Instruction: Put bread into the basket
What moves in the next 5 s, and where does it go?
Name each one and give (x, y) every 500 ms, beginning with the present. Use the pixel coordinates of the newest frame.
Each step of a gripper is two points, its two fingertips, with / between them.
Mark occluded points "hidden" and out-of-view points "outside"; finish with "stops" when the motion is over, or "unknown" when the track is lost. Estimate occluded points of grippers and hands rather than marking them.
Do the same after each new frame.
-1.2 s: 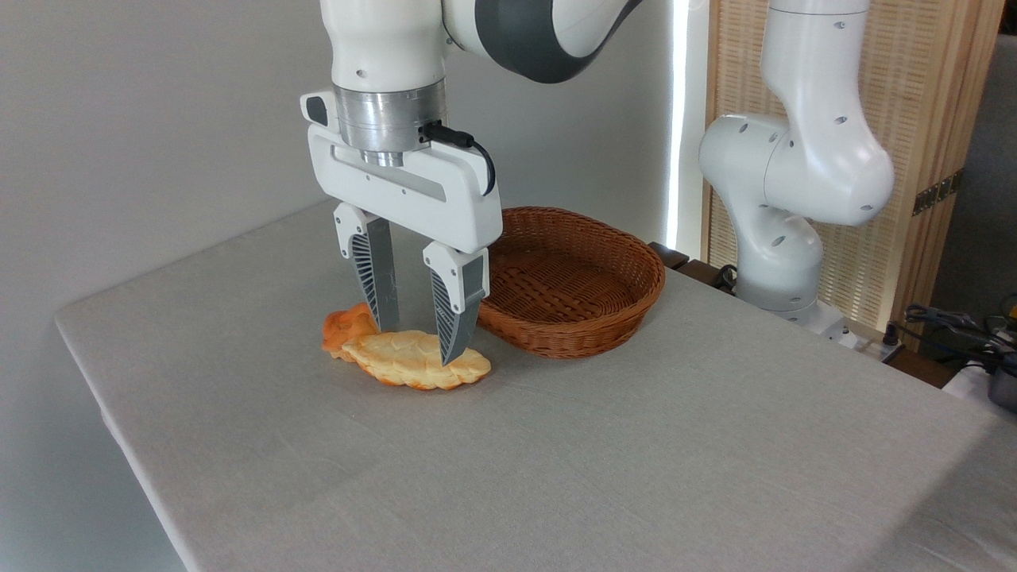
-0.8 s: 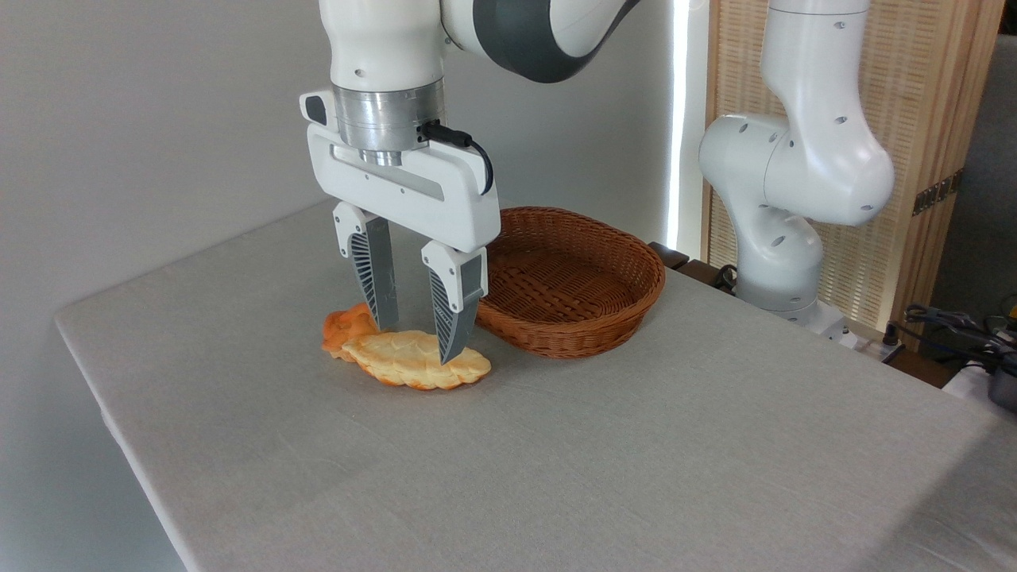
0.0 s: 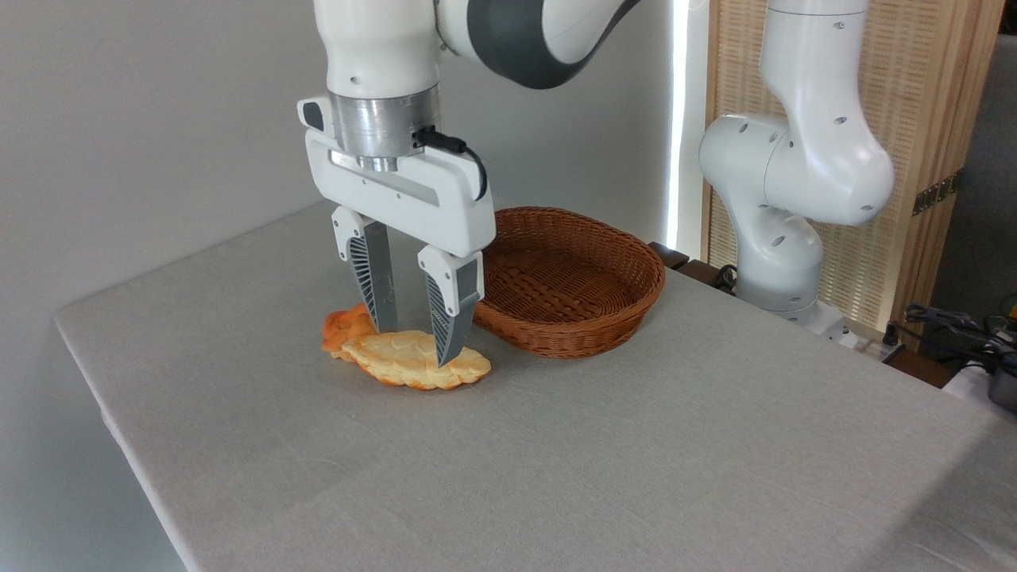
long pale bread: (416, 359) (416, 359) (416, 359) (416, 359) (414, 360) (413, 350) (413, 332) (413, 315) (452, 299) (490, 284) (529, 268)
robot gripper: (386, 334)/(442, 367) (372, 326)/(417, 362) (394, 323)/(416, 361) (425, 328)/(426, 372) (432, 338)/(427, 387) (429, 332)/(424, 377) (429, 316)/(424, 350) (429, 300)/(424, 324) (461, 259)/(456, 288) (494, 218)/(487, 252) (526, 176)/(518, 216)

